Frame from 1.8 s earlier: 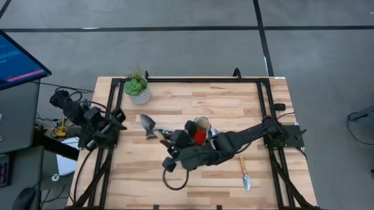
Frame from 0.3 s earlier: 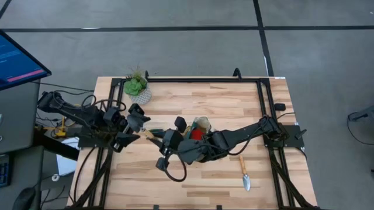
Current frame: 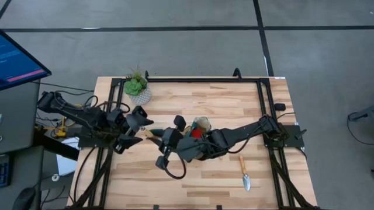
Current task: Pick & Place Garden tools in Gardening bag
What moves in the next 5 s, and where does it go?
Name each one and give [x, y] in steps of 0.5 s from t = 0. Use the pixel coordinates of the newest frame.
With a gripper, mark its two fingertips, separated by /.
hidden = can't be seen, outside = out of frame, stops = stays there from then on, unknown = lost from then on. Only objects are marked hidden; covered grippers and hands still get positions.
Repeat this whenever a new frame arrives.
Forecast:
wide wooden-handled trowel: [143, 129] [143, 129] [143, 129] [146, 127] [150, 126] [153, 120] [167, 108] [170, 102] [169, 99] stops
robot's left gripper: [151, 124]/[142, 138] [150, 126]/[144, 136] [150, 132]/[149, 132] [153, 132]/[153, 133] [155, 128]/[155, 128] [162, 127]/[162, 127] [174, 111]/[174, 111] [176, 105]/[176, 106] [174, 106]/[174, 106] [170, 99]/[170, 99] [173, 100]/[173, 101]
robot's right gripper: [150, 137]/[152, 133] [150, 137]/[151, 134] [150, 137]/[152, 134] [173, 141]/[179, 130] [190, 145]/[195, 136] [223, 116]/[223, 116] [246, 111]/[246, 111] [237, 96]/[237, 96] [195, 99]/[195, 99] [201, 108]/[201, 108] [211, 130]/[211, 130]

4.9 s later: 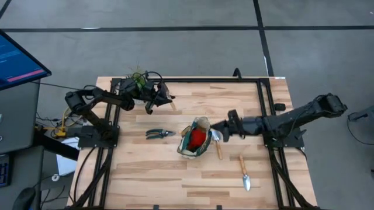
wide wooden-handled trowel: [168, 97] [169, 96] [169, 97] [169, 100] [167, 103] [168, 103] [170, 103] [174, 107] [178, 110] stops
robot's left gripper: [173, 101]/[173, 101] [173, 99]/[173, 100] [174, 99]/[173, 99] [172, 103]/[172, 103] [173, 107]/[173, 107] [173, 107]/[173, 107] [175, 107]/[175, 107] [180, 108]/[180, 109] [182, 113]/[182, 113] stops
robot's right gripper: [210, 126]/[210, 126] [213, 134]/[213, 134] [205, 130]/[205, 130] [203, 119]/[203, 119] [208, 139]/[208, 139] [205, 130]/[205, 130] [203, 124]/[203, 124] stops

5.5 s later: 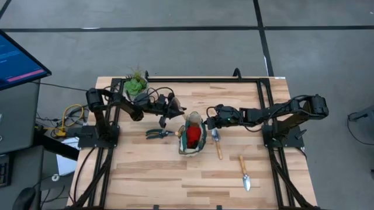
wide wooden-handled trowel: [181, 110] [183, 111] [184, 112] [185, 114] [186, 117] [187, 121] stops
robot's left gripper: [185, 112]/[185, 113] [185, 113]/[185, 114] [189, 114]/[189, 115] [189, 117]/[189, 117] [188, 121]/[188, 121] [186, 115]/[185, 119] [177, 96]/[175, 105] [184, 106]/[184, 106] [189, 112]/[189, 112] [184, 106]/[184, 106] [165, 90]/[165, 92]
robot's right gripper: [203, 122]/[203, 122] [203, 122]/[203, 122] [202, 122]/[202, 122] [201, 122]/[201, 122] [201, 120]/[201, 120] [201, 118]/[201, 118] [199, 117]/[199, 117] [199, 116]/[199, 116] [199, 117]/[199, 117] [202, 117]/[202, 117] [223, 131]/[223, 131]

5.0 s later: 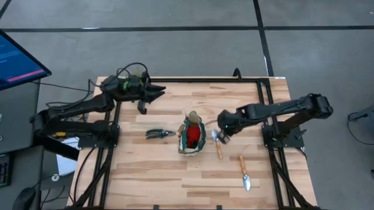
small wooden-handled trowel: [217, 143] hidden [217, 143] [218, 143] hidden hidden [209, 126] [205, 127] [201, 128] [198, 129] [196, 130]
robot's left gripper: [165, 90]/[165, 92] [161, 88]/[161, 93] [161, 89]/[161, 94] [162, 89]/[161, 94] [162, 89]/[161, 94] [161, 87]/[161, 92] [161, 86]/[161, 90] [160, 83]/[161, 88] stops
robot's right gripper: [223, 131]/[223, 131] [223, 149]/[217, 142] [220, 152]/[214, 146] [221, 154]/[216, 149] [217, 154]/[216, 153] [207, 142]/[207, 140] [206, 121]/[206, 119] [203, 119]/[203, 117] [200, 121]/[200, 119] [195, 124]/[195, 122] [193, 126]/[194, 124]

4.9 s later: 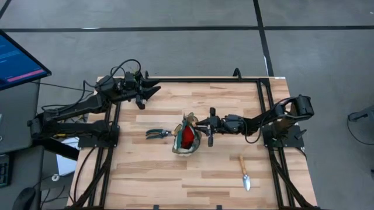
narrow wooden-handled trowel: [244, 173] [244, 173] [244, 173] [244, 173] [244, 173] [245, 173] [245, 172] [225, 160] [205, 149] [193, 140] [191, 138]
robot's right gripper: [193, 126]/[194, 124] [195, 125]/[196, 120] [200, 120]/[201, 114] [233, 136]/[236, 133] [236, 163]/[245, 161] [236, 165]/[244, 162] [238, 162]/[240, 161] [211, 141]/[212, 140] [192, 139]/[193, 136] [190, 137]/[191, 134] [188, 135]/[189, 133]

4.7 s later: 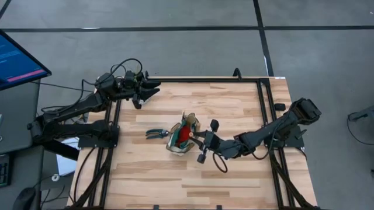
narrow wooden-handled trowel: [192, 139] [189, 138] [187, 143] [188, 144] [189, 143] [192, 140] [188, 138] [186, 137] [184, 137] stops
robot's right gripper: [189, 136]/[190, 134] [187, 135]/[188, 132] [185, 141]/[186, 139] [181, 139]/[183, 137] [184, 143]/[185, 141] [191, 137]/[193, 134] [185, 135]/[186, 132] [186, 133]/[187, 131] [183, 134]/[184, 131] [178, 135]/[179, 133] [180, 137]/[182, 134]

